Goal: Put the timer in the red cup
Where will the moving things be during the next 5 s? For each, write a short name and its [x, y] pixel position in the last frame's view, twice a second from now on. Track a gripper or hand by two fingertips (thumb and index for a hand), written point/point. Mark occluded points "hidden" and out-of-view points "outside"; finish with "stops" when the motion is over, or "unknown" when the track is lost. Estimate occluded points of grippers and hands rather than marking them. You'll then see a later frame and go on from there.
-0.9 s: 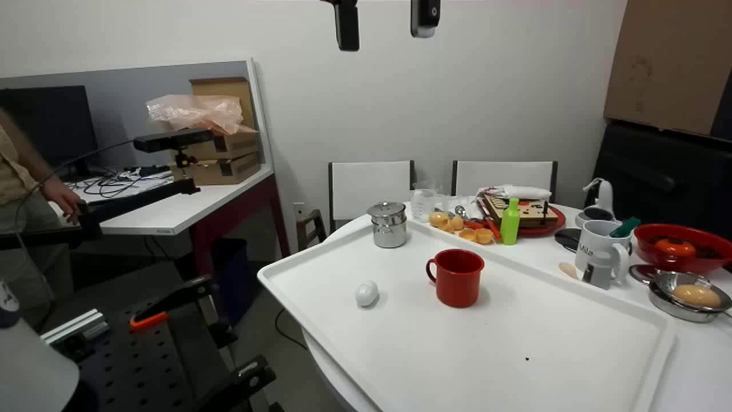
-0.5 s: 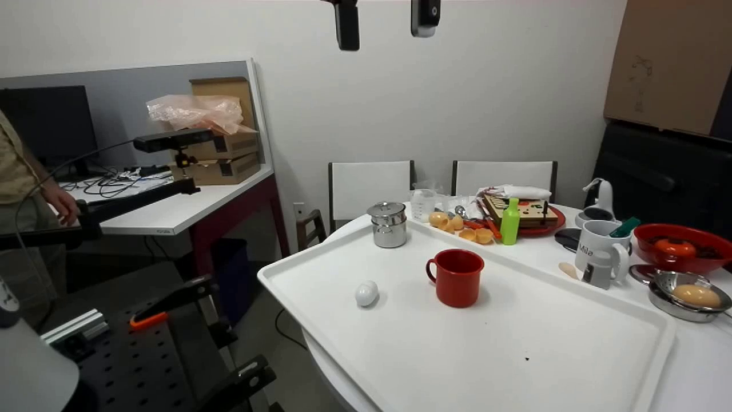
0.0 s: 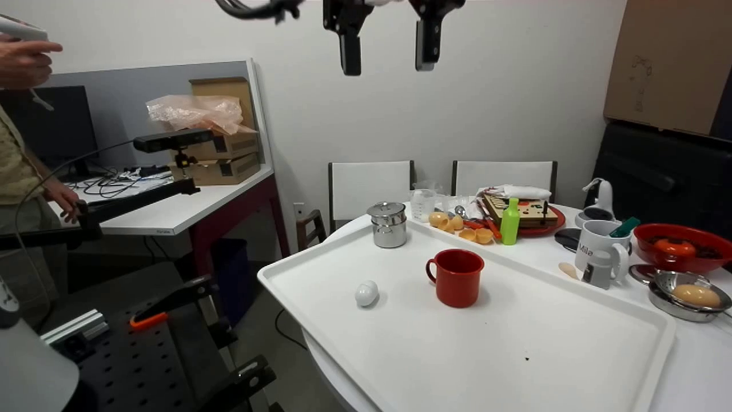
human hand on the left: [14, 25]/[62, 47] [63, 76]/[106, 88] [51, 75]/[94, 85] outside outside [23, 87]/[64, 96] outside outside [1, 55]/[14, 62] outside outside
gripper: [427, 72]/[359, 78] [414, 127]/[353, 122] [420, 187]/[365, 179] [420, 192]/[365, 184] [420, 207]/[370, 200] [416, 247]/[373, 240] [414, 281]/[371, 273] [415, 282]/[373, 273] [406, 293]/[366, 281] [388, 303]/[349, 290] [376, 306]/[353, 298]

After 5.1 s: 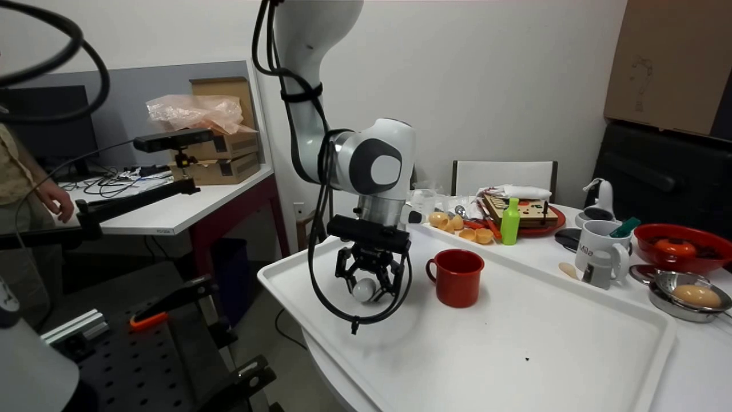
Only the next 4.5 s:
white egg-shaped timer: [365, 291] [387, 271] [405, 255] [421, 240] [436, 226] [455, 226] [455, 236] [457, 238] [462, 240] [470, 270]
gripper: [373, 305]/[355, 300] [380, 297]/[378, 297] [414, 275]/[411, 274] [421, 267]/[417, 267] [435, 253]/[432, 253] [464, 251]/[460, 251] [459, 265]/[455, 264] [463, 266]/[459, 265] [469, 265]/[462, 264] [484, 264]/[451, 261]

